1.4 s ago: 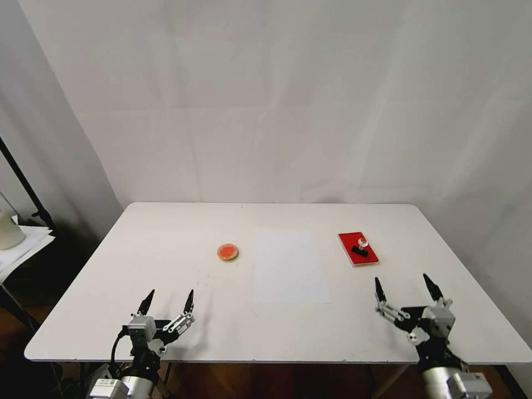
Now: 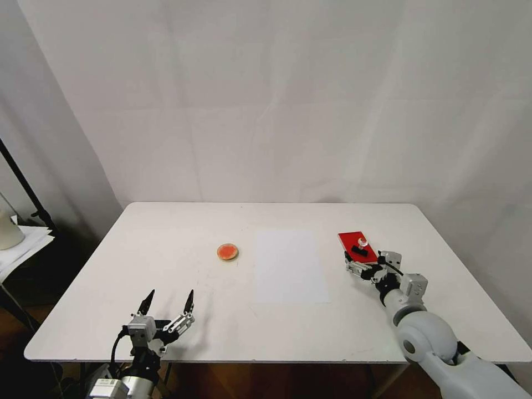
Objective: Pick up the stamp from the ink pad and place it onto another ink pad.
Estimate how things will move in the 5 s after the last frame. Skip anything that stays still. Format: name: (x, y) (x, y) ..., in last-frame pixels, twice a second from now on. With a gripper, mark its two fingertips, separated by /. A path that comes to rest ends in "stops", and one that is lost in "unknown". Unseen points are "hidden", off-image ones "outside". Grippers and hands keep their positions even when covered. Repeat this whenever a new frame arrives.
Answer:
black stamp with clear handle: (361, 248) (361, 248) (361, 247) (361, 247) (329, 247) (297, 247) (269, 246) (246, 244) (224, 243) stops
robot's right gripper: (380, 250)/(347, 250) (379, 247)/(350, 244) (370, 244)/(355, 243) (362, 243)/(359, 243) (292, 226)/(289, 227) (282, 246)/(279, 247) (271, 229)/(268, 230) (228, 230)/(225, 231) (223, 238)/(220, 239) (224, 240)/(221, 242) (234, 236)/(219, 243)

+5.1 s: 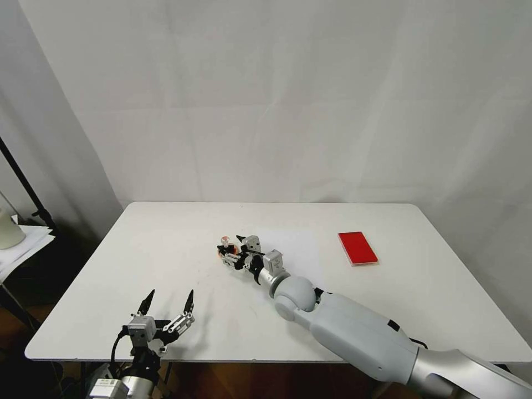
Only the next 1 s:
robot's right gripper: (236, 235)/(219, 244) (305, 220)/(277, 241) (400, 274)/(359, 281)

